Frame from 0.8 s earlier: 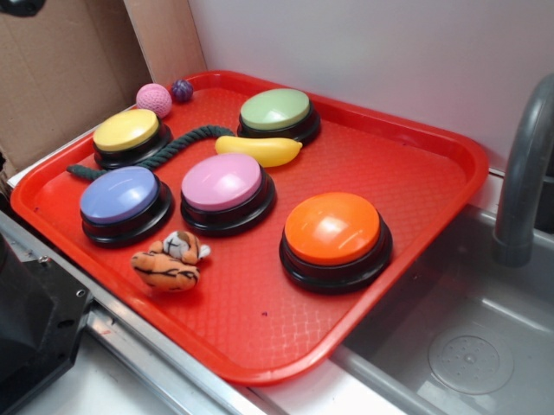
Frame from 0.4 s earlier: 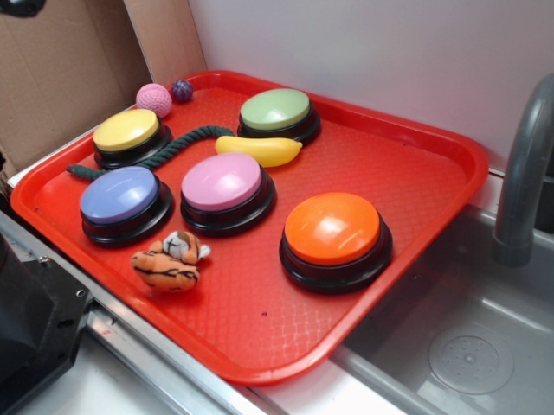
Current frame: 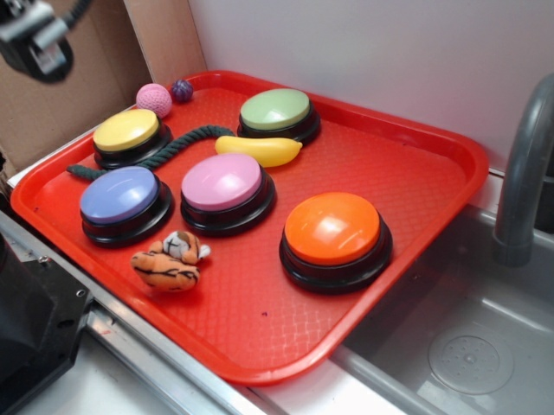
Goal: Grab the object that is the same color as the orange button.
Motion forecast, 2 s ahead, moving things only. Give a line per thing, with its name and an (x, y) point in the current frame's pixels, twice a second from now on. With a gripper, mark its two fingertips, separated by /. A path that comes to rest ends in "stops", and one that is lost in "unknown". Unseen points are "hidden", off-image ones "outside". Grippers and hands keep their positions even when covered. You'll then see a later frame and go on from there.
robot's right gripper: (14, 52)/(59, 76) (86, 148)/(133, 176) (121, 224)/(171, 248) (148, 266)/(200, 286) (167, 277)/(204, 292)

